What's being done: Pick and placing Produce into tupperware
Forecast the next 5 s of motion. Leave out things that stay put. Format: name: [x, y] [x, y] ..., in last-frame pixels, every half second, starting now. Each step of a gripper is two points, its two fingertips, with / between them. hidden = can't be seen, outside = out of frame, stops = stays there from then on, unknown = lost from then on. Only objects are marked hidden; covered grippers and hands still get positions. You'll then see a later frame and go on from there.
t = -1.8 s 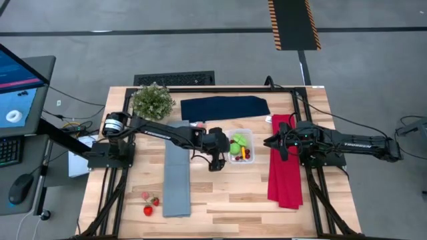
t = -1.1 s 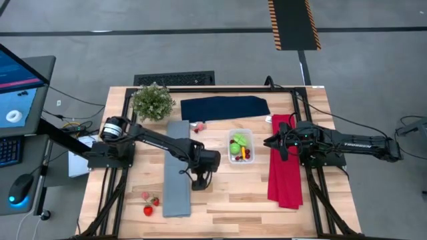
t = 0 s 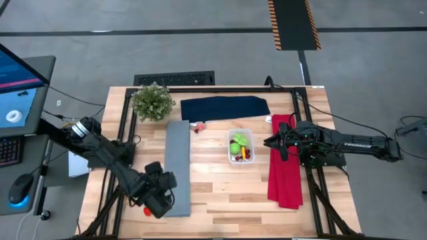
small strawberry with leaves: hidden hidden [154, 201] [157, 203] hidden hidden hidden hidden hidden hidden [226, 147]
robot's left gripper: [167, 178]/[171, 194] [157, 192]/[164, 206] [152, 195]/[161, 206] [152, 197]/[161, 209] [153, 199]/[160, 207] [155, 200]/[158, 205] [154, 201]/[158, 206] [163, 196]/[166, 202] [186, 179]/[188, 185] [216, 160]/[218, 166] [229, 145]/[231, 151]

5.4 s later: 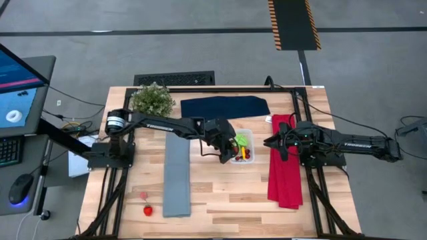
small strawberry with leaves: [234, 146] [242, 151] [242, 155] stops
robot's left gripper: [235, 148]/[237, 153] [240, 148]/[242, 154] [231, 148]/[235, 158] [213, 167]/[214, 178] [196, 176]/[199, 189] [174, 191]/[179, 203] [151, 213]/[161, 222] [144, 211]/[155, 215] [144, 213]/[156, 217] [142, 208]/[154, 212] [143, 209]/[155, 213]

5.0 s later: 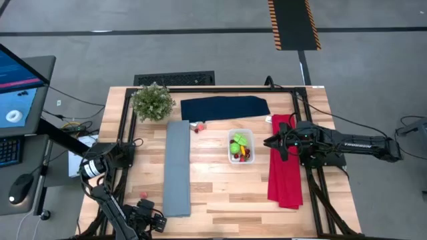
robot's left gripper: [143, 209]/[155, 213] [148, 210]/[153, 211] [153, 211]/[153, 212] [149, 210]/[156, 212] [152, 203]/[162, 208] [153, 203]/[161, 208] [150, 207]/[159, 212] [154, 211]/[157, 214] [156, 205]/[163, 210] [155, 203]/[162, 208] [158, 206]/[158, 206]

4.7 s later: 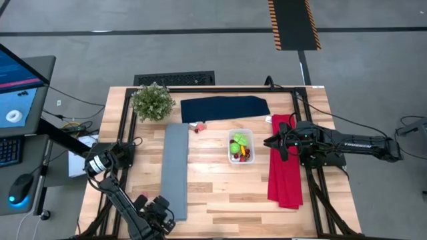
robot's left gripper: [158, 207]/[160, 209] [159, 204]/[159, 204] [196, 182]/[196, 182] [228, 155]/[228, 155] [242, 148]/[242, 148] [241, 150]/[241, 150] [237, 154]/[237, 154] [237, 151]/[238, 153] [237, 152]/[240, 159] [215, 156]/[217, 163] [185, 180]/[190, 185]

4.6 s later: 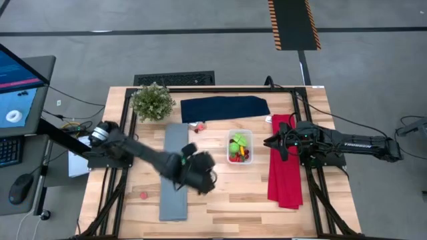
small pink fruit: [143, 195] hidden hidden hidden hidden hidden hidden hidden [196, 176] hidden hidden
robot's left gripper: [208, 161]/[212, 168] [181, 184]/[187, 189] [156, 193]/[163, 195] [144, 199]/[151, 199] [140, 196]/[147, 196] [140, 194]/[147, 194] [142, 193]/[149, 193] [150, 189]/[151, 189] [177, 181]/[179, 181] [222, 165]/[224, 166] [237, 149]/[239, 150]

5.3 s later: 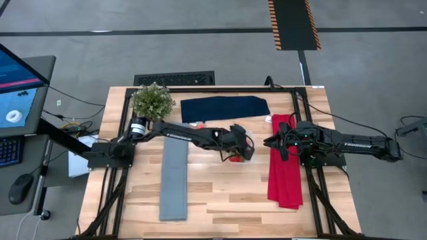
robot's left gripper: [246, 143]/[248, 144] [243, 135]/[249, 138] [255, 139]/[259, 144] [263, 186]/[262, 193] [244, 228]/[239, 232] [248, 142]/[247, 146] [207, 119]/[208, 122] [197, 119]/[199, 122] [182, 128]/[184, 131] [172, 131]/[173, 134] [171, 134]/[172, 137]
robot's right gripper: [264, 144]/[264, 141] [264, 144]/[264, 141] [264, 144]/[264, 141] [264, 144]/[264, 141] [263, 143]/[263, 140] [268, 138]/[266, 134] [255, 129]/[256, 125] [228, 123]/[230, 119] [219, 128]/[220, 124] [211, 128]/[212, 124] [200, 132]/[202, 129]

